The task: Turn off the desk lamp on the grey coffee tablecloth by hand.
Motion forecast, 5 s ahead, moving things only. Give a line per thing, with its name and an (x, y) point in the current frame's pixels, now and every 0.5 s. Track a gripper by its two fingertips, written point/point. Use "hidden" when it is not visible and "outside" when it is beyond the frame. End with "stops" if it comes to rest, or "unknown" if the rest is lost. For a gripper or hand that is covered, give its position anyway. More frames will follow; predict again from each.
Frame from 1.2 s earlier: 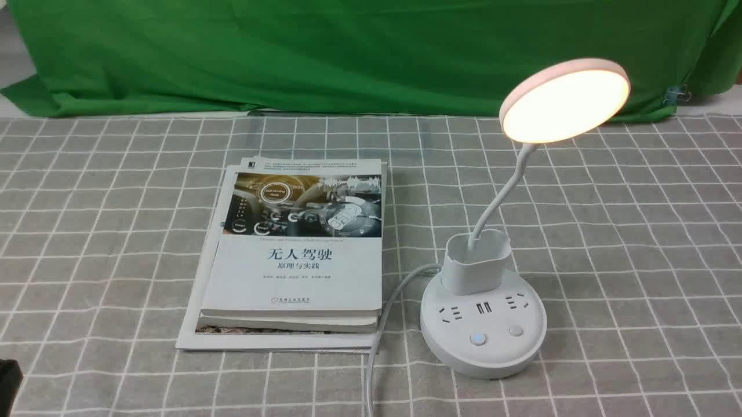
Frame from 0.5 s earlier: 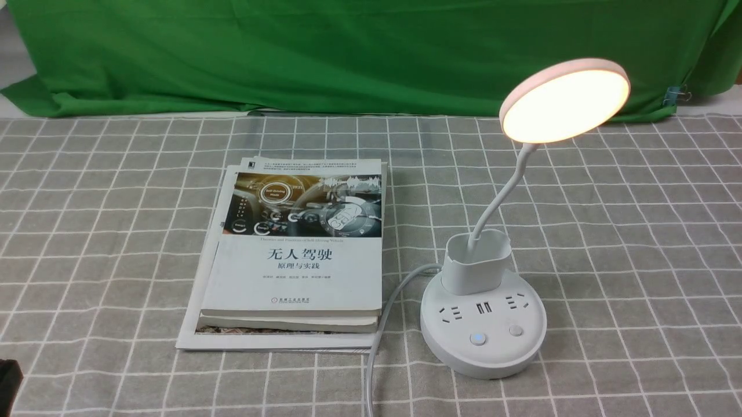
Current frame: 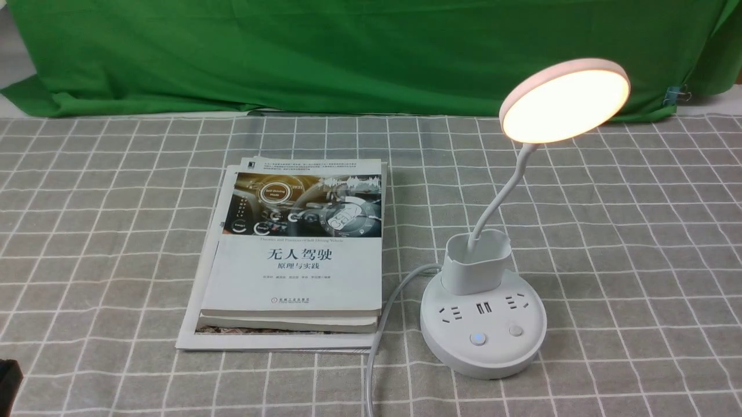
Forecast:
robot's right gripper: outside outside (663, 301)/(666, 301) (555, 311)/(557, 310) (526, 319)/(528, 318) (517, 322)/(519, 321) (522, 320)/(525, 319) (522, 328)/(524, 327) (520, 320)/(522, 319) (521, 315)/(523, 314) (560, 341)/(563, 339)

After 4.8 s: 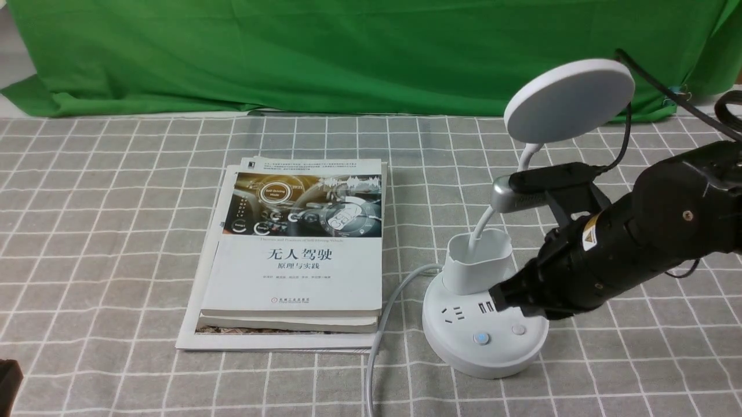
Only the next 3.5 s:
robot's right gripper: (529, 309)/(531, 308) (663, 274)/(666, 274) outside outside outside outside outside outside

